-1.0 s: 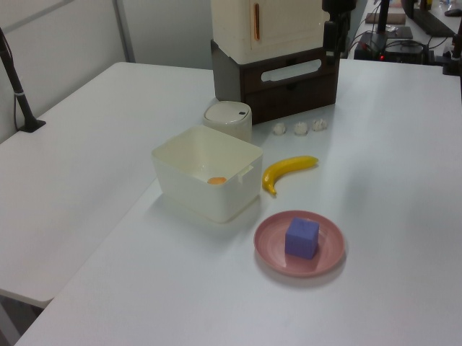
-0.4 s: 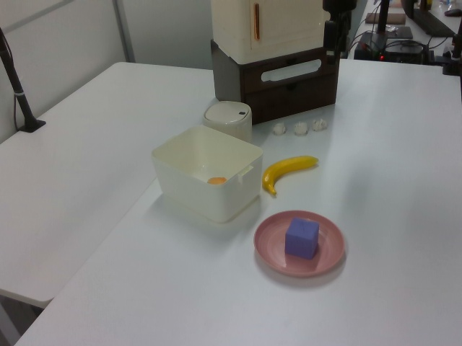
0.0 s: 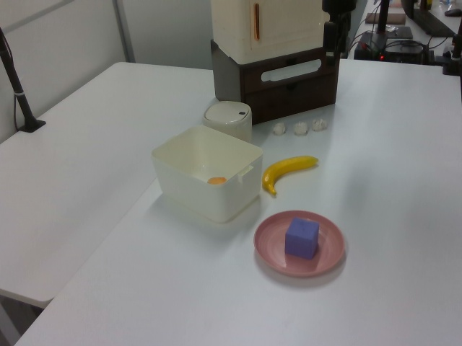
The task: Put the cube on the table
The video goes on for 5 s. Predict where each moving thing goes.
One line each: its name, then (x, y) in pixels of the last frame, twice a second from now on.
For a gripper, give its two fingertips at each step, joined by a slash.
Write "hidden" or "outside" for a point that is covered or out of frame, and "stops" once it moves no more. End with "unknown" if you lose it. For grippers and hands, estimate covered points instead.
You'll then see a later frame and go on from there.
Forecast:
gripper: (341, 52)/(331, 65) (340, 54)/(330, 67) (339, 61)/(330, 73) (332, 73)/(323, 85) (332, 65)/(322, 76) (331, 66)/(321, 77) (330, 72)/(322, 84) (331, 112)/(330, 129) (326, 176)/(323, 199) (312, 213)/(303, 239) (306, 221)/(298, 246)

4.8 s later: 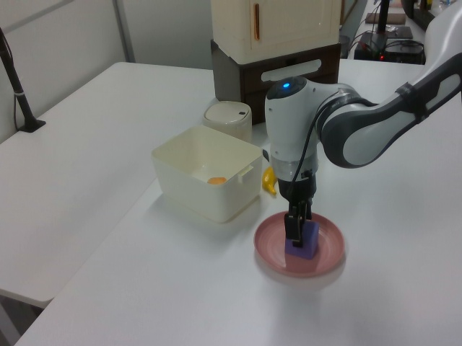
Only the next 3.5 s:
purple cube: (302, 239) (304, 227) (307, 192) (311, 166) stops
gripper: (307, 218)/(298, 245) (303, 226)/(298, 240) (307, 174)/(303, 186) (314, 160)/(311, 171) (310, 136)/(301, 155) (314, 97)/(305, 115) (320, 87)/(309, 103) (321, 82)/(309, 97)

